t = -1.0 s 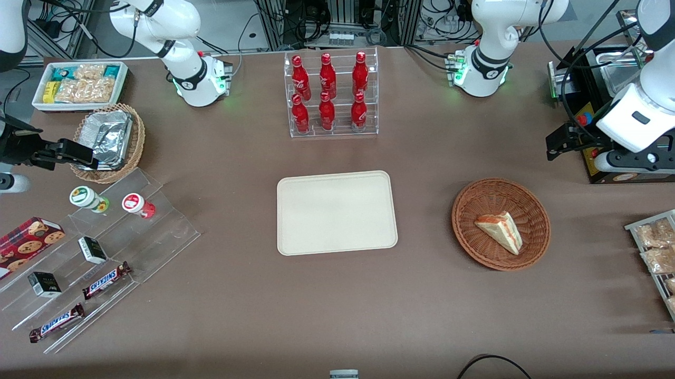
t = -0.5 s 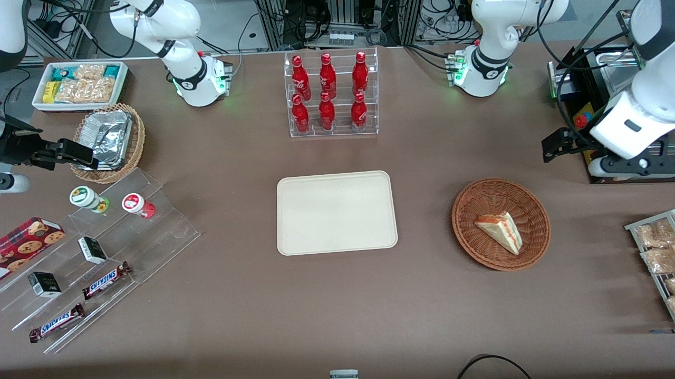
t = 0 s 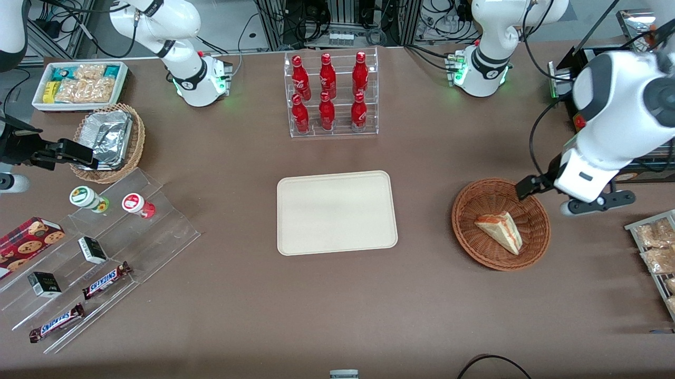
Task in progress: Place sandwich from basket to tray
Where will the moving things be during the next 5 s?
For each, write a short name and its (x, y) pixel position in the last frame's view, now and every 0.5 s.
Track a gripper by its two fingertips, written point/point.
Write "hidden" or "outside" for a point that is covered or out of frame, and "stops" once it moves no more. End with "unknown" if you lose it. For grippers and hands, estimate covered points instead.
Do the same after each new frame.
triangular sandwich: (501, 231) (501, 231) (501, 231) (501, 231) (501, 231) (481, 224) (459, 218) (430, 212) (369, 206) (333, 204) (331, 205)
gripper: (521, 196)/(556, 189) (507, 224)/(532, 208) (501, 230)/(523, 213) (497, 229)/(517, 212) (495, 233)/(514, 216) (501, 234)/(508, 227) (497, 214)/(501, 212) (426, 195)/(431, 194) (354, 190)/(358, 190) (330, 192)/(334, 192) (329, 197)/(333, 197)

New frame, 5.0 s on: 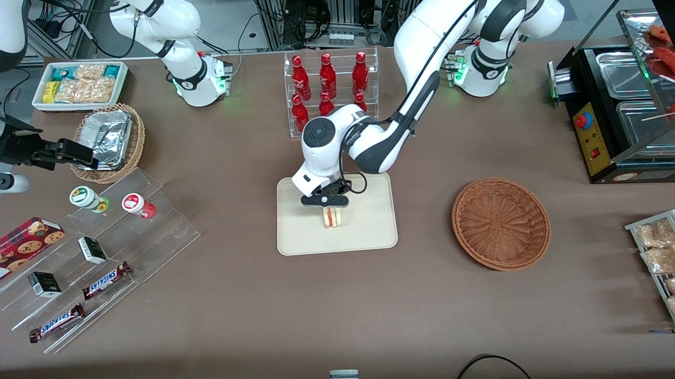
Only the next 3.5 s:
gripper: (329, 197)/(333, 197) (325, 197)/(338, 197) (324, 194)/(355, 192) (401, 183)/(439, 174) (485, 173)/(526, 167) (537, 160)/(580, 158) (563, 145)/(607, 146) (568, 144)/(612, 144)

